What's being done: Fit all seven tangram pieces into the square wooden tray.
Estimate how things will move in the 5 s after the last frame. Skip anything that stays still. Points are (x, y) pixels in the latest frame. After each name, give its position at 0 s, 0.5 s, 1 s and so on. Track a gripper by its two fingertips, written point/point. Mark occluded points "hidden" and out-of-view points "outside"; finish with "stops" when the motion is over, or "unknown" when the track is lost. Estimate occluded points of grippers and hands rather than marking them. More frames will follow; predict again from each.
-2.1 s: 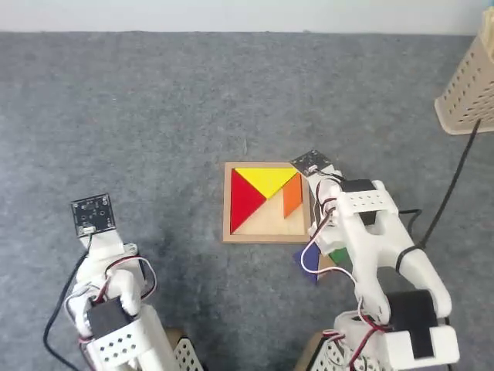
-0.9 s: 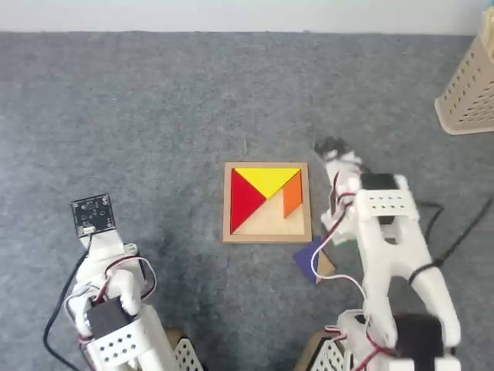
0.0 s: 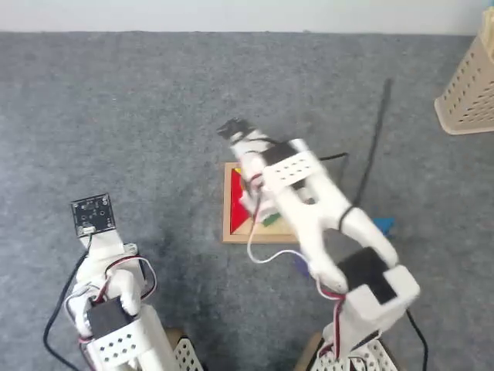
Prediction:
green square piece: (269, 212) (264, 222) (264, 216) stops
small tan triangle piece: hidden (324, 266) (324, 266) (324, 266) (324, 266) (324, 266) (324, 266) (322, 267) (327, 260) (334, 257) (335, 257)
right gripper: (260, 218)/(279, 203) (255, 228)/(273, 212) (254, 223)/(273, 207) (253, 222)/(275, 204) (282, 209)/(303, 196) (306, 245)/(327, 233) (317, 266)/(339, 252) (313, 269)/(334, 256) (324, 256)/(344, 245) (339, 225)/(360, 217) (335, 232)/(354, 224)

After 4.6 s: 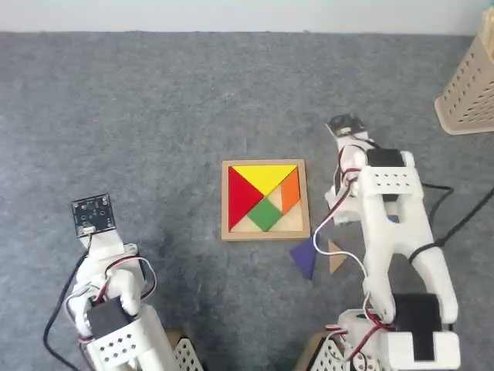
small tan triangle piece: (336, 257) (335, 257) (334, 257) (333, 260) (333, 262) (332, 264) (333, 259) hidden hidden (278, 202) (279, 202)
right gripper: (342, 218)/(363, 210) (334, 236)/(352, 228) (326, 254)/(342, 246) (327, 249)/(341, 242) (329, 244)/(341, 238) (325, 248)/(339, 241) (321, 262)/(339, 251) (330, 235)/(346, 227) (300, 195)/(316, 188) (271, 196)/(288, 190) (267, 198)/(285, 192)

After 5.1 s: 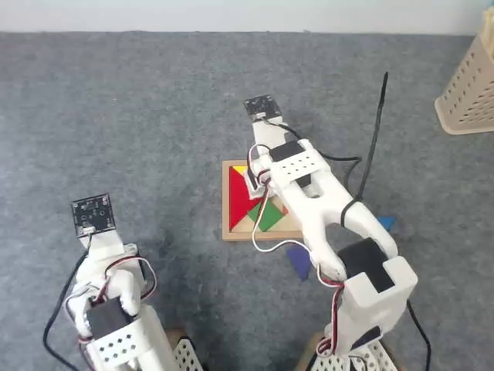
right gripper: (267, 198)/(285, 192) (274, 198)/(293, 192) (282, 195)/(299, 190) (287, 205)/(296, 201) (279, 212)/(287, 208) (273, 206)/(281, 202) (252, 225)/(259, 220) (259, 214)/(267, 210) (261, 210)/(269, 205) (261, 212)/(268, 208) (268, 210)/(275, 206)

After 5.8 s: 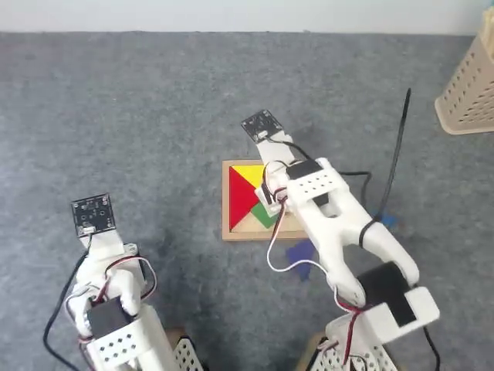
purple triangle piece: (302, 256) (302, 256) (302, 256) (302, 256) (302, 256) (302, 256) (302, 256) (303, 256) (307, 257) (310, 257) (315, 258)
right gripper: (279, 207)/(286, 203) (279, 206)/(287, 202) (278, 205)/(286, 201) (286, 200)/(293, 196) (286, 206)/(294, 202) (293, 222)/(301, 219) (299, 239)/(307, 235) (305, 249)/(314, 244) (308, 245)/(319, 240) (312, 241)/(324, 236) (323, 242)/(346, 240)

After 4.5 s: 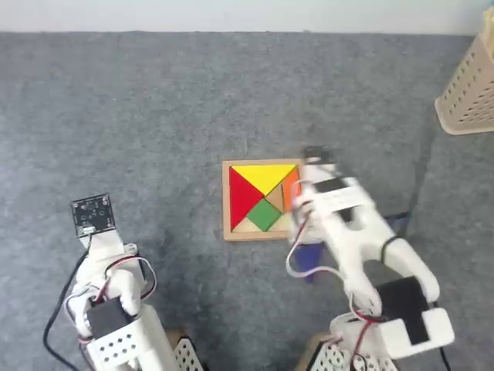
purple triangle piece: (310, 257) (315, 258) (315, 258) hidden (334, 233) hidden hidden (304, 207) (296, 206) (289, 205) (283, 204)
right gripper: (312, 240)/(324, 236) (322, 243)/(345, 241) (305, 256)/(333, 250) (306, 254)/(332, 247) (322, 241)/(343, 237) (313, 214)/(333, 210) (302, 205)/(322, 201) (293, 210)/(314, 206) (291, 204)/(312, 199) (289, 198)/(310, 192) (288, 193)/(307, 188)

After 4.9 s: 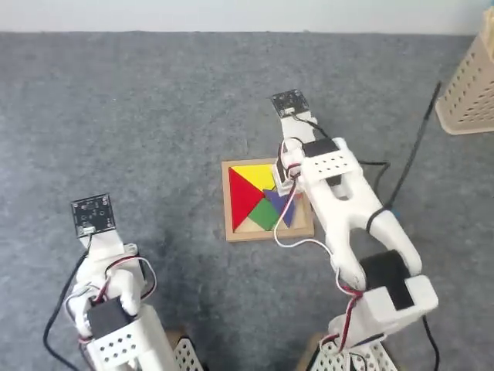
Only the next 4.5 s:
purple triangle piece: (283, 204) (283, 205) (292, 204) (292, 206) (293, 212) (293, 215) stops
right gripper: (287, 192)/(308, 187) (289, 196)/(305, 191) (299, 200)/(310, 197) (281, 203)/(290, 199) (286, 200)/(295, 196) (323, 203)/(333, 200) (367, 207)/(378, 207) (381, 213)/(404, 213) (381, 209)/(408, 209) (371, 205)/(402, 204)

